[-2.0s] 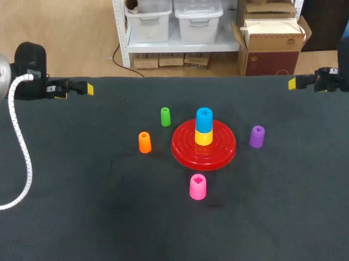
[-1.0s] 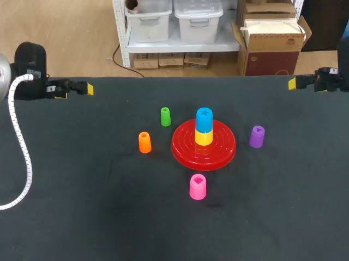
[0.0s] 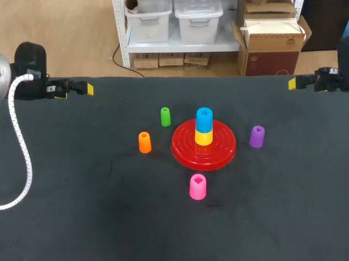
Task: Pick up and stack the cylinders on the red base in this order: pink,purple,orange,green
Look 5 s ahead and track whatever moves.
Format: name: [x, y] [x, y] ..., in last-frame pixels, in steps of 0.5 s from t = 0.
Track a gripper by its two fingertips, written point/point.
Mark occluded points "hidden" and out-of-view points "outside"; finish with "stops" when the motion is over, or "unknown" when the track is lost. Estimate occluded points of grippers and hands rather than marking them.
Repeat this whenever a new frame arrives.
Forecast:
robot's left gripper: [66, 96]/[91, 93] [77, 87]/[99, 96] [89, 97]/[99, 116] [96, 102]/[96, 123] [99, 98]/[101, 121] [104, 99]/[105, 122] stops
robot's right gripper: [291, 86]/[315, 88] [291, 86]/[315, 88] [291, 86]/[315, 88] [291, 86]/[315, 88] [291, 86]/[315, 88] [291, 86]/[315, 88] [291, 86]/[315, 88] [265, 100]/[289, 97] [227, 117]/[249, 105] [222, 123]/[246, 111] [206, 150]/[228, 132]

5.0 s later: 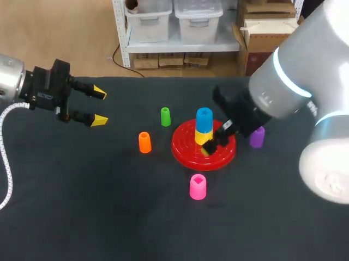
pink cylinder: [198, 187] [198, 187] [198, 187] [198, 187] [198, 187] [198, 187] [198, 187] [200, 177] [211, 139] [219, 105] [207, 104]
robot's right gripper: [206, 150]/[228, 132] [193, 184]/[214, 161] [188, 186]/[209, 163] [183, 193]/[210, 172] [189, 191]/[214, 171] [187, 190]/[211, 171] [189, 189]/[209, 173] [195, 185]/[205, 177] [210, 137]/[220, 128] [215, 98]/[221, 88] [204, 101]/[210, 92]

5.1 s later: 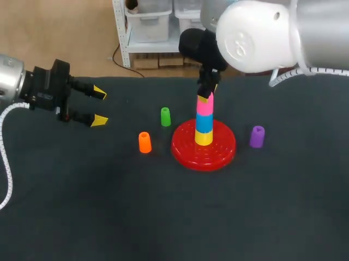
pink cylinder: [205, 103] [204, 109] stops
purple cylinder: [257, 137] [257, 137] [257, 137] [257, 137] [257, 137] [257, 137] [257, 137] [257, 137] [257, 137] [254, 134] [242, 116]
robot's right gripper: [204, 101]/[210, 92] [203, 106]/[209, 98] [203, 112]/[209, 104] [197, 107]/[212, 90] [213, 109]/[233, 89] [237, 127]/[259, 110] [257, 132]/[277, 115] [260, 136]/[278, 119] [254, 140]/[270, 122] [253, 136]/[263, 124] [255, 132]/[261, 125]

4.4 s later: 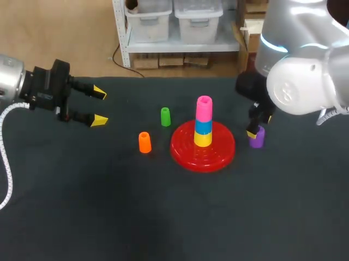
purple cylinder: [257, 137] [244, 120] [232, 102] [220, 85] [214, 90] [208, 95] [205, 97] [205, 96] [205, 95] hidden hidden
robot's right gripper: [253, 136]/[264, 123] [256, 135]/[262, 128] [243, 101]/[247, 93] [220, 81]/[221, 72] [205, 86]/[206, 78] [203, 92]/[204, 84] [204, 96]/[206, 88] [177, 101]/[177, 78] [149, 131]/[151, 108] [143, 145]/[146, 122] [140, 147]/[143, 131]

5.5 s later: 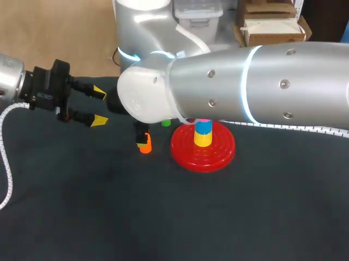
orange cylinder: [145, 142] [143, 142] [153, 101] [189, 64] [206, 78] [207, 82] [202, 79] [202, 79] [202, 79] [202, 79] hidden
robot's right gripper: [142, 146]/[145, 134] [144, 140]/[145, 133] [154, 95]/[156, 88] [190, 57]/[193, 49] [208, 74]/[212, 67] [209, 80]/[212, 73] [196, 78]/[202, 66] [172, 85]/[179, 64] [156, 112]/[165, 93] [157, 119]/[169, 102] [160, 120]/[172, 102]

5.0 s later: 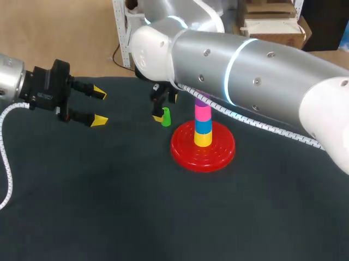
green cylinder: [166, 117] [166, 117] [162, 104] [159, 83] [184, 45] [199, 51] [200, 55] [201, 59] [206, 63] stops
robot's right gripper: [160, 120]/[172, 102] [160, 121]/[170, 104] [164, 113]/[167, 108] [159, 79]/[161, 74] [184, 34]/[188, 28] [199, 48]/[204, 42] [201, 53]/[205, 46] [201, 54]/[205, 48] [205, 57]/[208, 51] [204, 57]/[207, 51] [204, 60]/[207, 54]

